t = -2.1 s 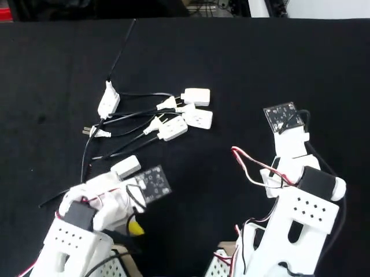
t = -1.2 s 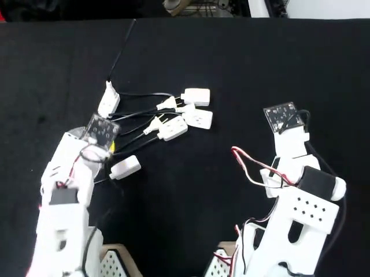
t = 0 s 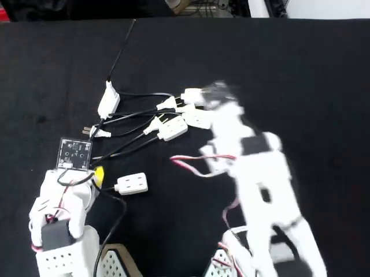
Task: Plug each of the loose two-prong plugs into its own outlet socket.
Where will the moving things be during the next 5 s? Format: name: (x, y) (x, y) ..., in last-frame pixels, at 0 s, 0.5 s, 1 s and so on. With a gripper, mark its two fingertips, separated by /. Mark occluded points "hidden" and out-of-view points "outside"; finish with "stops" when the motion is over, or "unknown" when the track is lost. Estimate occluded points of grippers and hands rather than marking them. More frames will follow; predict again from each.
white outlet socket with black cord: (173, 128) hidden (155, 136) (155, 133) (158, 131) (172, 139) (176, 141) (178, 142) (179, 142) stops
white two-prong plug with black cord: (155, 125) hidden hidden hidden hidden hidden hidden hidden hidden hidden (183, 132)
white two-prong plug with black cord: (97, 132) (97, 132) (96, 132) (95, 132) (97, 126) (103, 124) stops
left gripper: (102, 168)/(80, 168) (102, 185)/(93, 185) stops
right gripper: (212, 144)/(221, 138) (155, 145)/(161, 130) (145, 138)/(149, 122) (145, 132)/(148, 120) (142, 122)/(149, 112) (148, 120)/(157, 110) (156, 125)/(163, 114) (165, 132)/(169, 120) (169, 134)/(172, 121) (170, 132)/(173, 120) (166, 123)/(171, 110)

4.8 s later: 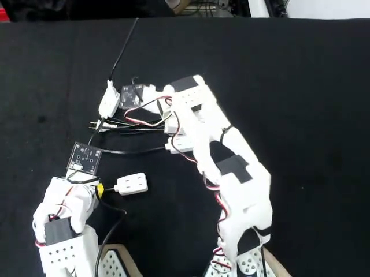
white outlet socket with black cord: (181, 144) (181, 143) (181, 143) (181, 143) (180, 148) (180, 152) stops
white two-prong plug with black cord: hidden (183, 132) (183, 131) (183, 131) (182, 126) (172, 114) (162, 111) (147, 151) (150, 152) (155, 158) (167, 156)
left gripper: (101, 186)/(94, 185) (101, 186)/(94, 185) (101, 186)/(94, 185) (101, 186)/(94, 185) (101, 186)/(94, 185) (101, 186)/(94, 185) (98, 172)/(82, 172) (113, 145)/(81, 147) (139, 141)/(107, 139) (140, 140)/(112, 135) (117, 146)/(94, 142)
right gripper: (171, 132)/(173, 119) (169, 122)/(173, 109) (180, 131)/(182, 119) (183, 135)/(184, 125) (180, 130)/(182, 122) (170, 118)/(173, 110) (149, 133)/(155, 125) (139, 156)/(148, 149) (144, 157)/(154, 150) (147, 162)/(157, 155) (156, 160)/(167, 153)

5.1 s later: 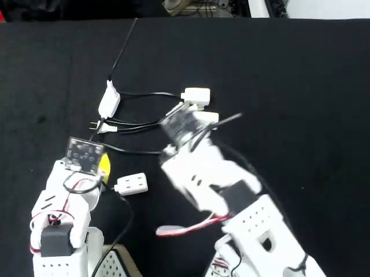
white outlet socket with black cord: (132, 184) (132, 184) (132, 184) (135, 183) (139, 183) (139, 179) (137, 179) (136, 179) (136, 180) stops
left gripper: (106, 154)/(84, 151) (123, 199)/(110, 186) (126, 198)/(123, 184) (137, 197)/(131, 185) (148, 196)/(139, 187) (138, 172)/(122, 166) (110, 169)/(92, 169) (105, 181)/(94, 182) (106, 186)/(99, 186) stops
right gripper: (164, 155)/(174, 148) (205, 129)/(215, 126) (220, 124)/(230, 122) (217, 125)/(227, 122) (214, 126)/(223, 123) (182, 140)/(191, 135) (150, 167)/(158, 160) (143, 172)/(151, 166) (140, 172)/(148, 166) (137, 173)/(146, 167) (137, 176)/(145, 170)

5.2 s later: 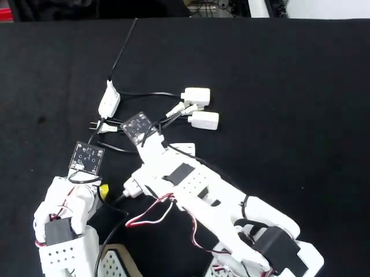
white outlet socket with black cord: (137, 184) (136, 185) (140, 184) hidden hidden hidden (102, 120) (109, 128) (115, 131) stops
white two-prong plug with black cord: hidden hidden (146, 173) hidden hidden hidden hidden (122, 117) hidden (132, 127) (132, 127)
left gripper: (106, 186)/(99, 186) (121, 189)/(113, 187) (138, 191)/(130, 186) (134, 180)/(125, 174) (115, 159)/(108, 154) (102, 140)/(94, 137) (107, 126)/(98, 124) (125, 138)/(116, 137) (151, 181)/(143, 179) (172, 188)/(162, 179) (186, 173)/(180, 155)
right gripper: (138, 177)/(146, 171) (139, 184)/(148, 175) (169, 194)/(177, 177) (183, 191)/(191, 174) (186, 189)/(195, 173) (196, 186)/(205, 171) (228, 179)/(238, 165) (247, 176)/(257, 162) (253, 177)/(263, 163) (265, 175)/(275, 164) (266, 175)/(276, 163)

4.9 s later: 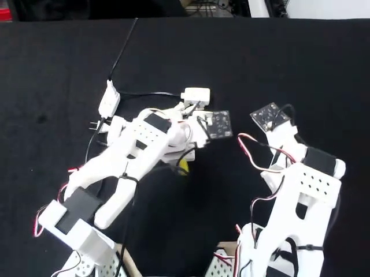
white outlet socket with black cord: (180, 152) (182, 155) (174, 162) hidden (123, 207) stops
left gripper: (186, 174)/(179, 156) (187, 169)/(181, 153) (181, 170)/(174, 157) (149, 176)/(140, 168) (127, 199)/(120, 191) (132, 205)/(122, 200) (126, 197)/(116, 195) (114, 198)/(105, 196) (109, 200)/(102, 196) stops
right gripper: (266, 175)/(276, 163) (265, 175)/(275, 164) (264, 175)/(275, 164) (264, 176)/(274, 165) (245, 166)/(253, 152) (223, 138)/(228, 123) (204, 125)/(207, 110) (181, 125)/(184, 108) (174, 122)/(176, 106) (173, 114)/(176, 102) (166, 103)/(170, 94)

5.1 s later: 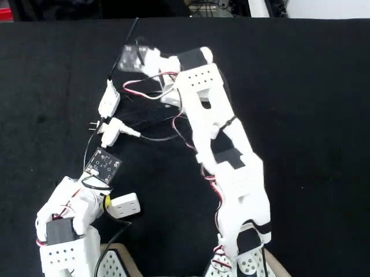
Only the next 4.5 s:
right gripper: (165, 101)/(169, 92) (159, 102)/(165, 90) (179, 112)/(180, 99) (179, 112)/(180, 100) (179, 111)/(180, 102) (178, 107)/(180, 98) (168, 110)/(171, 102) (162, 134)/(166, 127) (162, 168)/(167, 161) (162, 175)/(167, 168)

